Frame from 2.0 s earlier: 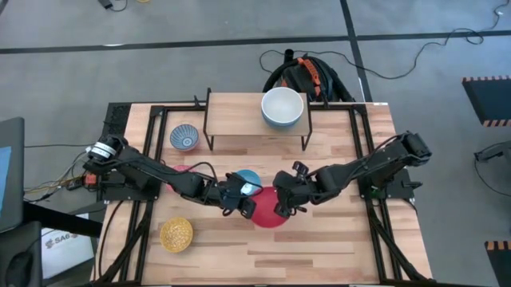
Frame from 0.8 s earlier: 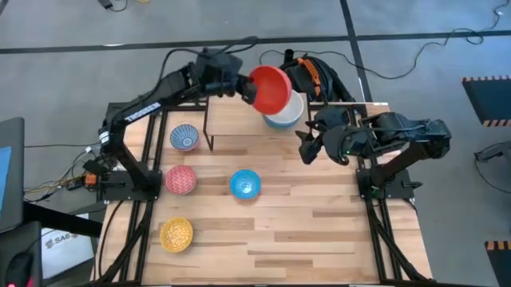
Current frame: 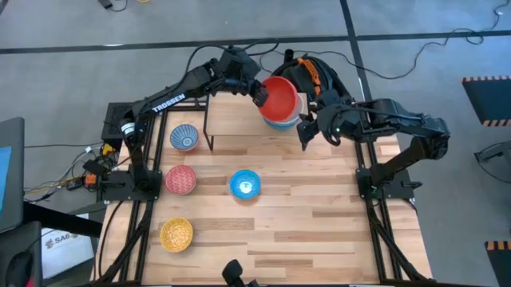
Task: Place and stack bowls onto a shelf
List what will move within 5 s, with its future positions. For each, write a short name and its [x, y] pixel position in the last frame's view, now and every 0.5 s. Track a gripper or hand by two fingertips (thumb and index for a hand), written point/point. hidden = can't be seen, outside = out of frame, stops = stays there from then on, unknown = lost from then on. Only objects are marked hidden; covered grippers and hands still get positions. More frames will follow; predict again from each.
robot's left gripper: [264, 86]/[264, 86] [260, 84]/[266, 89] [220, 71]/[228, 77] [198, 101]/[206, 106] [191, 113]/[199, 118] [193, 119]/[201, 124] [201, 125]/[209, 131] [210, 136]/[217, 142] [231, 164]/[237, 171] [237, 172]/[244, 179] [234, 168]/[240, 174]
robot's right gripper: [300, 114]/[311, 108] [301, 95]/[312, 89] [268, 72]/[275, 66] [263, 83]/[269, 78] [264, 90]/[270, 85] [274, 103]/[280, 97] [276, 108]/[282, 102] [284, 105]/[290, 99] [293, 144]/[298, 139] [306, 180]/[310, 175] [311, 184]/[316, 179]

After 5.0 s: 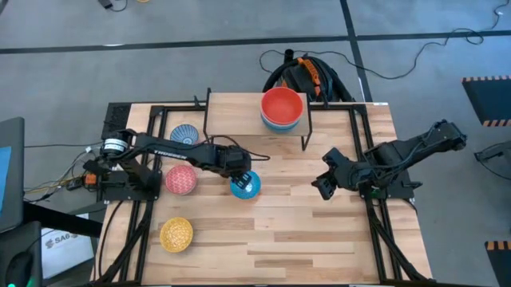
small bright blue bowl: [245, 184] [245, 184] [245, 187] [236, 170] [230, 145] [228, 106] stops
robot's left gripper: [234, 168]/[241, 174] [235, 174]/[238, 177] [237, 178]/[237, 178] [230, 169]/[230, 169] [220, 131]/[220, 131] [219, 96]/[219, 96] [220, 98]/[220, 98] [218, 93]/[223, 98] [212, 78]/[219, 84] [211, 101]/[219, 108] [211, 170]/[217, 179]
robot's right gripper: [311, 184]/[316, 179] [309, 177]/[315, 173] [309, 177]/[314, 172] [311, 180]/[316, 175] [306, 173]/[312, 169] [303, 164]/[309, 161] [301, 155]/[307, 153] [295, 147]/[301, 145] [293, 149]/[299, 146] [277, 160]/[279, 155] [246, 201]/[246, 191]

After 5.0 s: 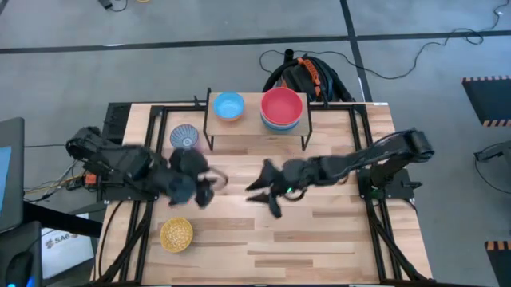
yellow patterned bowl: [176, 234] [176, 234] [176, 234] [177, 234] [183, 231] [192, 228] [195, 234] [213, 211] [222, 168] [228, 122] [232, 95]
robot's left gripper: [211, 170]/[217, 179] [177, 217]/[180, 228] [164, 213]/[171, 222] [155, 216]/[163, 223] [156, 215]/[165, 221] [158, 214]/[167, 219] [157, 213]/[166, 218] [169, 202]/[178, 208] [181, 176]/[188, 183] [191, 155]/[200, 161] [200, 142]/[209, 146]
robot's right gripper: [246, 201]/[246, 191] [213, 234]/[210, 223] [184, 232]/[184, 223] [185, 222]/[188, 213] [190, 225]/[193, 216] [195, 224]/[197, 218] [196, 221]/[196, 220] [215, 195]/[215, 194] [227, 144]/[227, 143] [233, 99]/[234, 97] [239, 76]/[239, 75]

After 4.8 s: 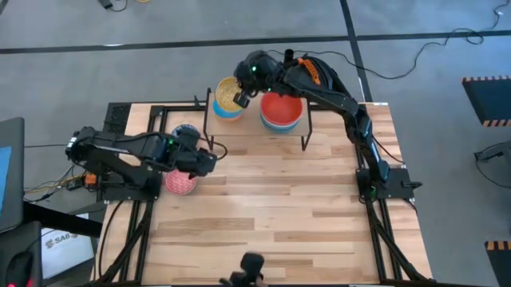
yellow patterned bowl: [232, 94] [232, 96] [232, 99] [232, 101] [233, 103] stops
human hand: [255, 285]/[259, 277] [255, 284]/[258, 274] [255, 283]/[258, 272] [256, 282]/[257, 270] [256, 281]/[259, 269] [256, 281]/[259, 269] [257, 281]/[259, 266] [243, 283]/[246, 269] [235, 282]/[238, 270] [239, 280]/[241, 266] [240, 279]/[242, 264]
robot's left gripper: [197, 146]/[206, 151] [202, 141]/[211, 145] [202, 146]/[212, 150] [198, 147]/[207, 151] [198, 147]/[207, 151] [198, 147]/[207, 152] [191, 141]/[201, 145] [185, 138]/[195, 142] [181, 138]/[191, 142] stops
robot's right gripper: [236, 81]/[236, 79] [237, 78]/[238, 77] [234, 88]/[235, 87] [235, 88]/[236, 87] [236, 91]/[237, 89] [236, 92]/[237, 89] [234, 94]/[238, 86] [218, 90]/[222, 82] [214, 97]/[218, 89] [217, 93]/[221, 85] [219, 93]/[223, 85]

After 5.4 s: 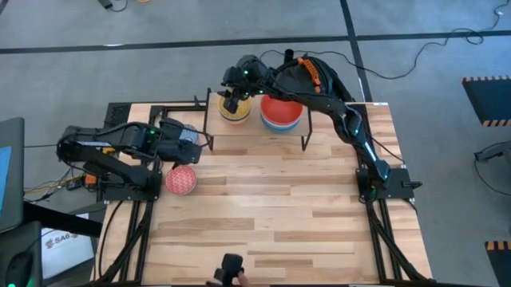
pink patterned bowl: [180, 180] [180, 180] [180, 180] [180, 180] [186, 185] [201, 199] [206, 206] [213, 212] stops
robot's left gripper: [182, 141]/[192, 144] [179, 154]/[187, 160] [181, 186]/[186, 194] [181, 191]/[186, 198] [188, 196]/[188, 196] [200, 216]/[200, 217] [199, 222]/[199, 222] [205, 225]/[205, 225] [205, 233]/[205, 233] [208, 229]/[206, 232] [206, 224]/[205, 231]
robot's right gripper: [218, 93]/[221, 84] [207, 123]/[209, 114] [210, 168]/[211, 158] [214, 179]/[217, 169] [216, 181]/[220, 173] [225, 178]/[231, 172] [214, 186]/[219, 179] [219, 199]/[223, 188] [225, 204]/[231, 195] [235, 204]/[242, 194] [244, 205]/[249, 195]

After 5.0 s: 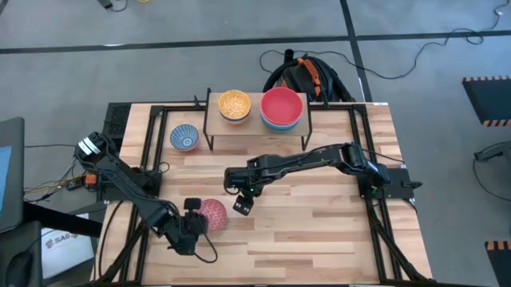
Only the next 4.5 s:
pink patterned bowl: [211, 215] [210, 215] [213, 213] [215, 210] [221, 204] [224, 175] [229, 121] [237, 98] [238, 99] [236, 102]
robot's left gripper: [206, 225]/[205, 232] [191, 199]/[195, 210] [180, 184]/[187, 192] [178, 182]/[186, 189] [179, 180]/[187, 186] [179, 178]/[187, 184] [180, 174]/[189, 178] [180, 169]/[190, 172] [182, 163]/[192, 165] [185, 163]/[194, 164]
robot's right gripper: [243, 205]/[249, 194] [223, 195]/[230, 185] [215, 198]/[223, 190] [221, 206]/[226, 197] [225, 198]/[226, 198] [228, 168]/[229, 167] [232, 100]/[232, 99] [246, 84]/[246, 83] [245, 89]/[245, 88] [240, 90]/[241, 86]

